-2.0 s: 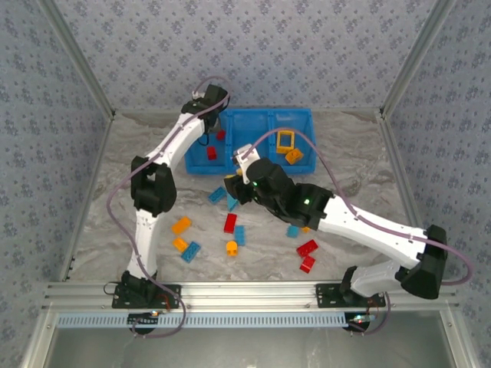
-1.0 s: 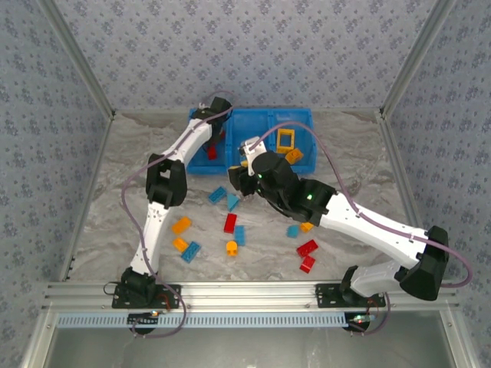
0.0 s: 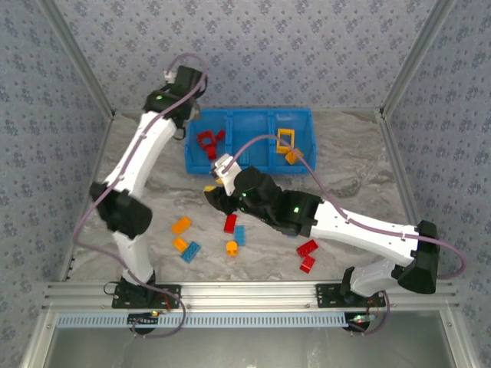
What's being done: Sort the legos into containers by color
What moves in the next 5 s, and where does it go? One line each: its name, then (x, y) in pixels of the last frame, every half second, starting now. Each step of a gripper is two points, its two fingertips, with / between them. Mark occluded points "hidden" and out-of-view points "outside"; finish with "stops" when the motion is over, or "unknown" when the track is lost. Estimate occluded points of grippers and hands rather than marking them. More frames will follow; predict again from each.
robot's left gripper: (176, 111)/(182, 110) (164, 174)/(178, 172) (183, 206)/(196, 205) (186, 205)/(199, 204) (190, 204)/(202, 203) (211, 200)/(224, 201) (226, 180)/(241, 182) (231, 181)/(246, 183) (230, 180)/(245, 182) (217, 185)/(232, 186) (188, 201)/(204, 199)
robot's right gripper: (208, 188)/(217, 179) (220, 196)/(238, 188) (221, 200)/(240, 197) (225, 203)/(242, 201) (229, 199)/(239, 198) (241, 182)/(251, 181) (249, 149)/(259, 148) (250, 148)/(259, 148) (247, 150)/(262, 149) (246, 116)/(259, 115) (250, 172)/(264, 166)

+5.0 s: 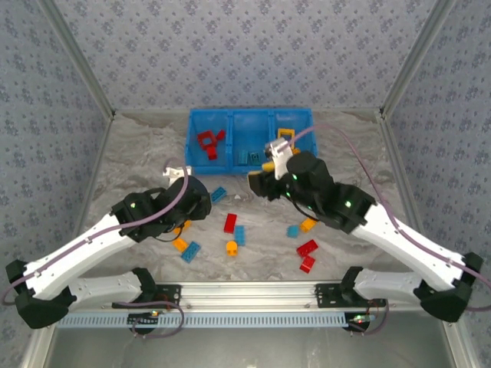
red rectangular lego brick: (230, 223) (230, 223) (230, 223) (230, 223) (230, 224) (219, 184) (211, 153) (219, 155) (222, 156) stops
robot's left gripper: (188, 201)/(204, 199) (192, 221)/(211, 219) (217, 224)/(237, 224) (225, 215)/(242, 217) (227, 216)/(234, 216) (215, 166)/(223, 166) (207, 145)/(213, 144) (216, 141)/(222, 139) (213, 143)/(223, 139) (159, 128)/(177, 120) (138, 177)/(158, 168)
robot's right gripper: (251, 174)/(264, 167) (249, 240)/(259, 228) (250, 250)/(261, 237) (249, 248)/(262, 234) (250, 247)/(263, 234) (232, 209)/(248, 197) (220, 178)/(237, 169) (191, 186)/(207, 174) (190, 182)/(207, 170) (181, 209)/(198, 194) (173, 230)/(194, 212)

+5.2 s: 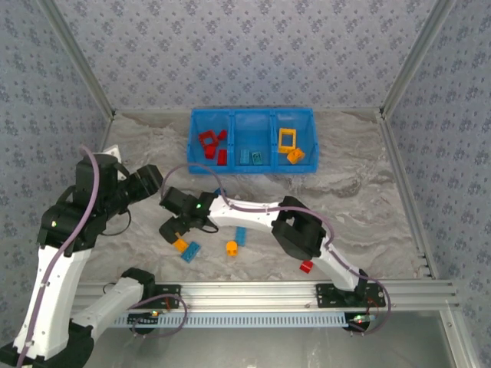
long orange lego brick: (181, 227) hidden hidden hidden hidden (292, 161) (293, 162) hidden hidden (294, 163) (294, 163)
robot's left gripper: (136, 182)/(156, 173) (137, 185)/(157, 175) (142, 185)/(162, 176) (200, 180)/(220, 181) (250, 189)/(271, 194) (275, 190)/(297, 200) (282, 193)/(303, 205) (262, 187)/(283, 196) (202, 198)/(220, 199) (262, 242)/(279, 253) (300, 243)/(316, 258)
robot's right gripper: (170, 231)/(191, 214) (175, 232)/(193, 217) (178, 225)/(193, 214) (235, 171)/(253, 165) (287, 152)/(305, 153) (287, 155)/(303, 158) (283, 155)/(303, 157) (286, 129)/(300, 129) (274, 196)/(285, 189) (313, 203)/(328, 200) (344, 188)/(362, 183)

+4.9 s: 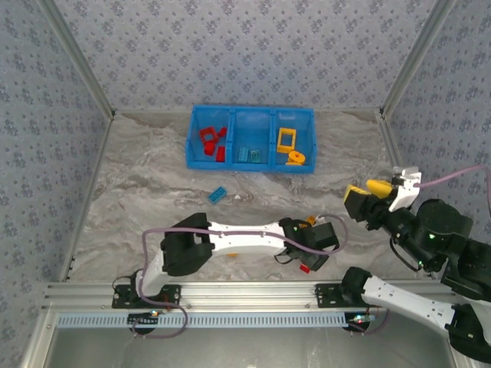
red rectangular lego brick: hidden hidden (306, 248) (289, 229) (263, 201) (241, 183) (218, 164) (203, 153) (199, 155) stops
robot's left gripper: (301, 243)/(317, 258) (302, 242)/(316, 256) (303, 238)/(312, 247) (298, 237)/(305, 243) (239, 174)/(247, 175) (212, 142)/(219, 142) (204, 144)/(211, 144) (198, 146)/(210, 147) (185, 128)/(202, 126) (141, 179)/(162, 173) (148, 209)/(166, 206)
robot's right gripper: (346, 186)/(366, 182) (346, 195)/(362, 189) (338, 200)/(354, 194) (330, 202)/(345, 196) (256, 202)/(268, 189) (202, 181)/(216, 167) (202, 164)/(218, 151) (209, 169)/(225, 157) (213, 178)/(229, 165) (176, 243)/(190, 226) (175, 249)/(189, 234)

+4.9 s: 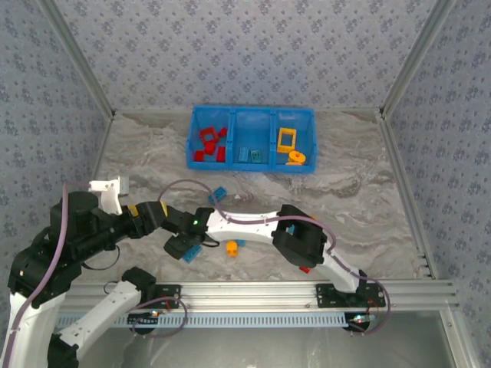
robot's left gripper: (148, 208)/(165, 205) (153, 215)/(170, 211) (164, 206)/(180, 202) (217, 169)/(236, 169) (256, 159)/(276, 164) (278, 168)/(300, 180) (252, 166)/(276, 173) (201, 187)/(221, 190) (206, 191)/(225, 197) (215, 192)/(223, 194) (218, 194)/(224, 196)
robot's right gripper: (175, 248)/(188, 232) (178, 246)/(186, 238) (185, 218)/(191, 212) (269, 151)/(277, 150) (284, 152)/(291, 152) (280, 149)/(292, 151) (282, 141)/(296, 142) (256, 195)/(273, 184) (253, 225)/(270, 210) (255, 225)/(272, 211) (257, 224)/(274, 210)

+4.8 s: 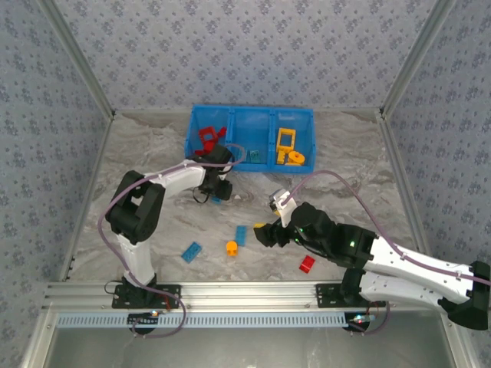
blue rectangular lego brick: (217, 193) hidden hidden hidden hidden hidden (260, 156) stops
robot's left gripper: (214, 192)/(225, 195) (227, 189)/(232, 191) (252, 138)/(258, 139) (257, 141)/(262, 140) (256, 145)/(265, 143) (255, 146)/(265, 144) (207, 138)/(225, 135) (186, 214)/(203, 219) (174, 226)/(191, 231) (164, 235)/(180, 240) (220, 184)/(238, 190)
robot's right gripper: (255, 225)/(273, 211) (263, 217)/(282, 205) (264, 182)/(285, 174) (250, 164)/(273, 156) (239, 168)/(261, 158) (240, 175)/(262, 165) (240, 228)/(260, 218) (225, 254)/(248, 249) (226, 252)/(241, 251) (229, 248)/(238, 247) (272, 179)/(283, 180)

